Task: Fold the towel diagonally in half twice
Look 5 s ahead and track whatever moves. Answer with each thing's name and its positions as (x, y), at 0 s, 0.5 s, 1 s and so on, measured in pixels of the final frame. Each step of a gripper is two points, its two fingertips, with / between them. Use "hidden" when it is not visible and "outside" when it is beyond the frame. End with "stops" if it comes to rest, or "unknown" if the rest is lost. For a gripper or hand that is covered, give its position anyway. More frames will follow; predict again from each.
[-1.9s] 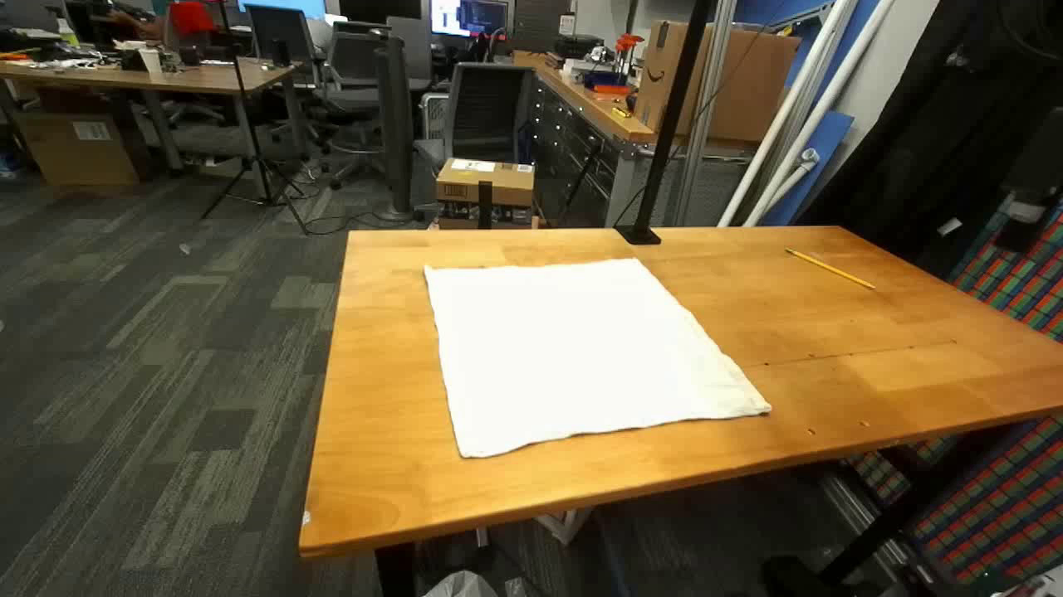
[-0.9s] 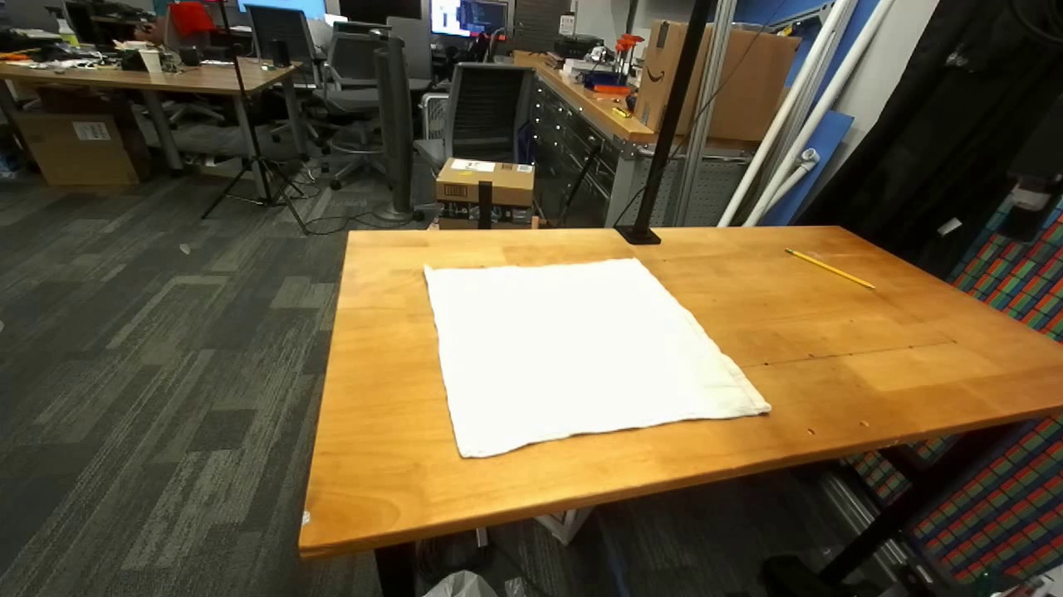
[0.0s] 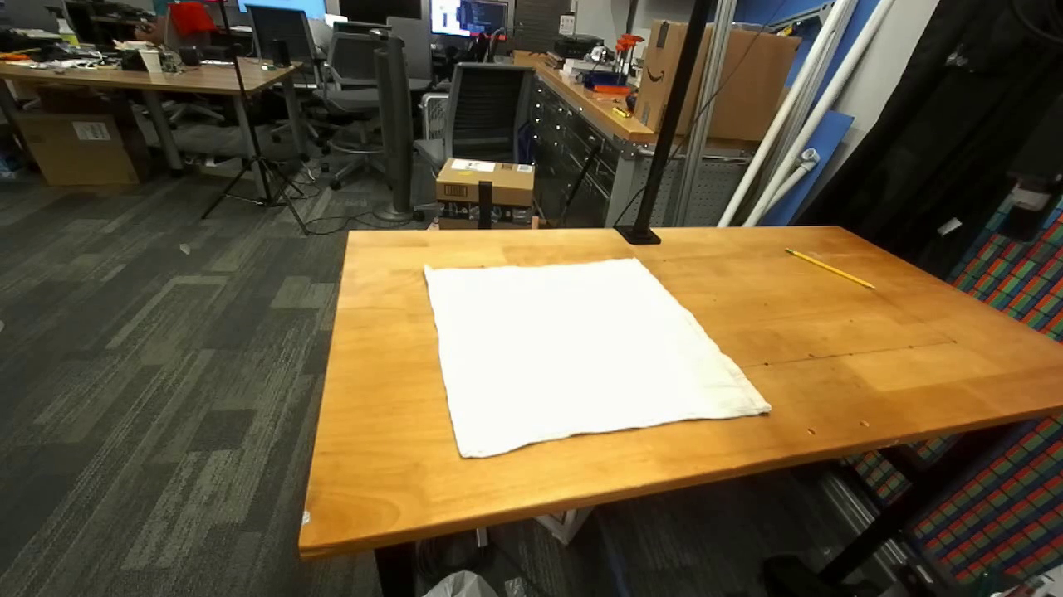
gripper: outside/(1020, 239) outside/(1020, 239) outside/(1020, 239) (1046, 240)/(982, 242) (886, 203)/(829, 203) (832, 294)/(767, 292) (758, 287)/(689, 290) (762, 327)/(694, 334) (767, 372)/(701, 375) (755, 397)/(693, 396) (751, 401)/(696, 400)

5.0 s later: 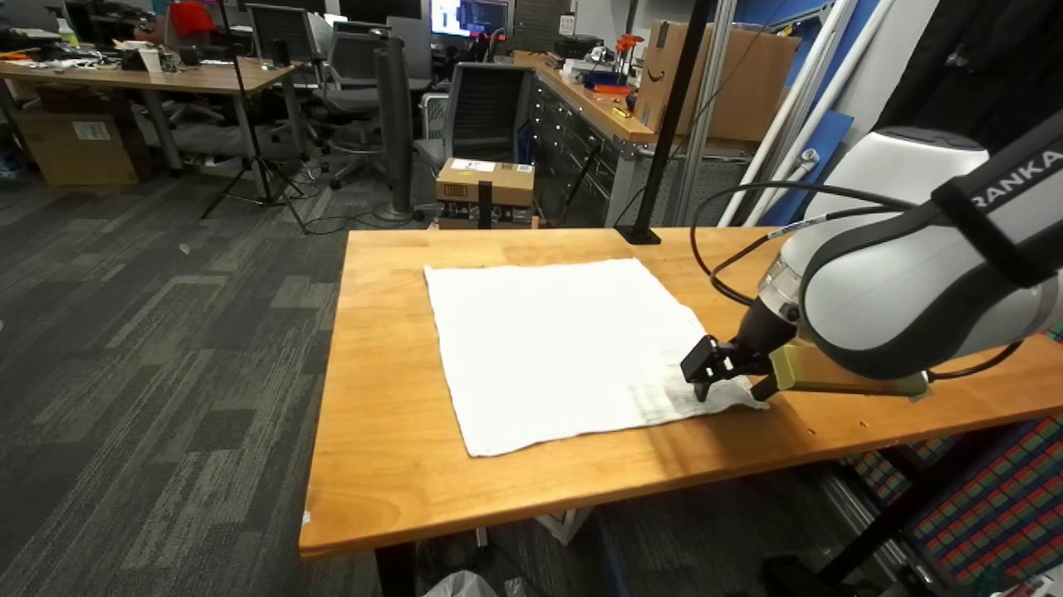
white towel: (578, 352) (576, 352) (578, 355) (562, 353) (542, 350) (524, 335) (515, 329) (505, 324) stops
gripper: (751, 401)/(696, 400) (718, 403)/(699, 403) (722, 389)/(719, 389) (684, 333)/(681, 333) (585, 311)/(584, 312) (503, 279)/(501, 280) (461, 257)/(459, 257) (469, 263)/(436, 271) (504, 261)/(451, 269) (570, 252)/(521, 256) (637, 216)/(589, 226)

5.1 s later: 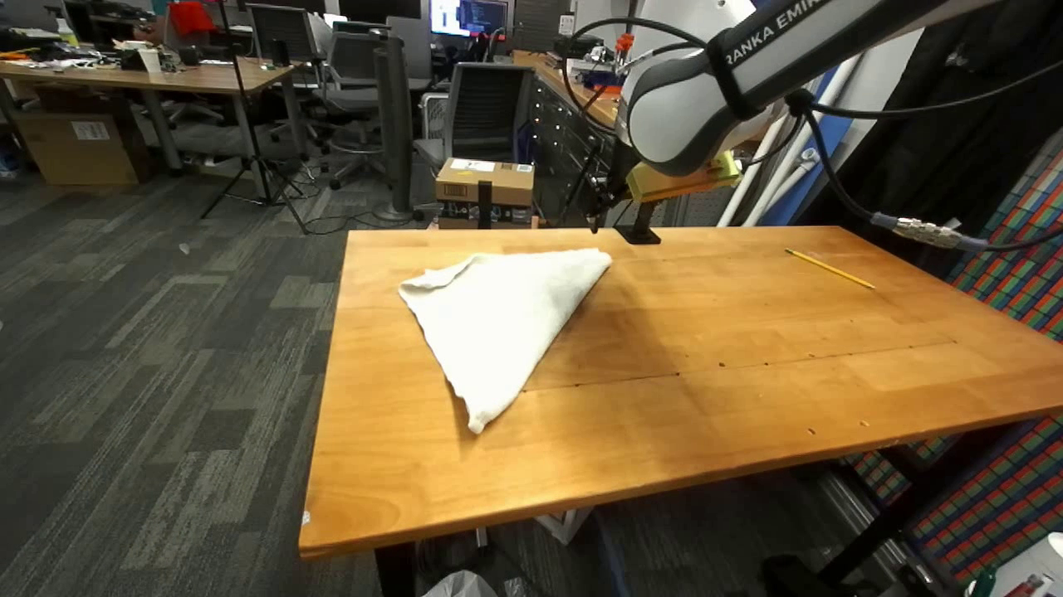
white towel: (502, 322) (502, 322) (502, 322) (502, 322) (502, 322) (501, 322) (500, 322) (497, 320) (492, 323) (490, 333) (503, 348)
gripper: (642, 219)/(594, 230) (631, 235)/(583, 245) (606, 236)/(559, 246) (621, 234)/(577, 243) (627, 256)/(584, 265) (602, 263)/(581, 267) (575, 268)/(575, 268) (561, 257)/(561, 257) (554, 260)/(553, 260) (563, 290)/(563, 290) (582, 289)/(581, 290)

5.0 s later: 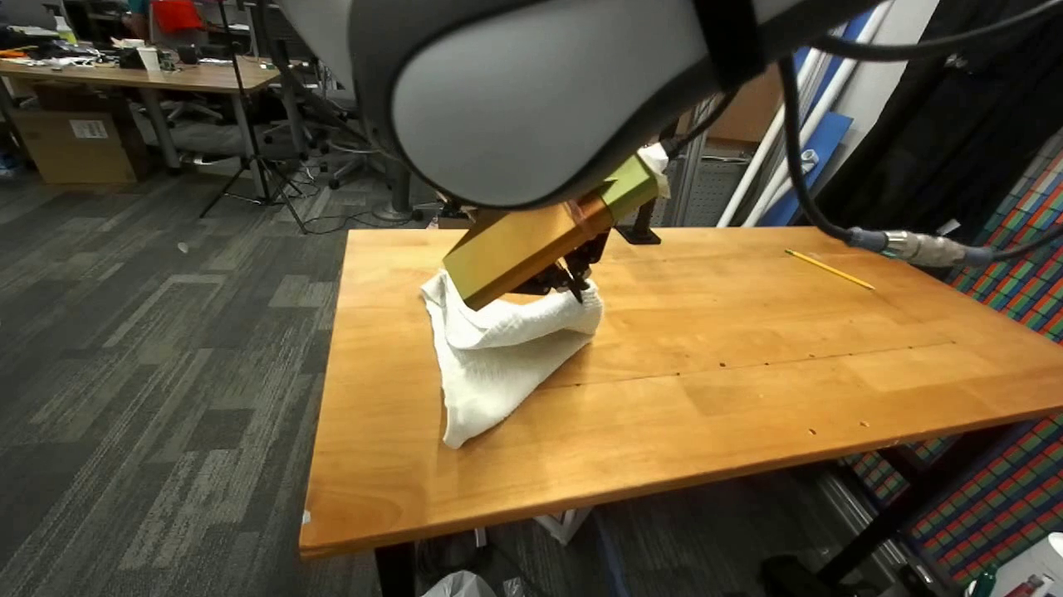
white towel: (503, 348) (506, 347) (503, 350) (500, 353) (497, 357) (497, 360) (497, 363) stops
gripper: (582, 289)/(581, 290) (550, 265)/(549, 266) (478, 260)/(477, 260) (435, 276)/(433, 277) (478, 333)/(477, 333) (507, 407)/(505, 407) (531, 430)/(488, 427) (576, 407)/(490, 390) (641, 401)/(555, 379) (685, 370)/(601, 343) (685, 365)/(600, 337)

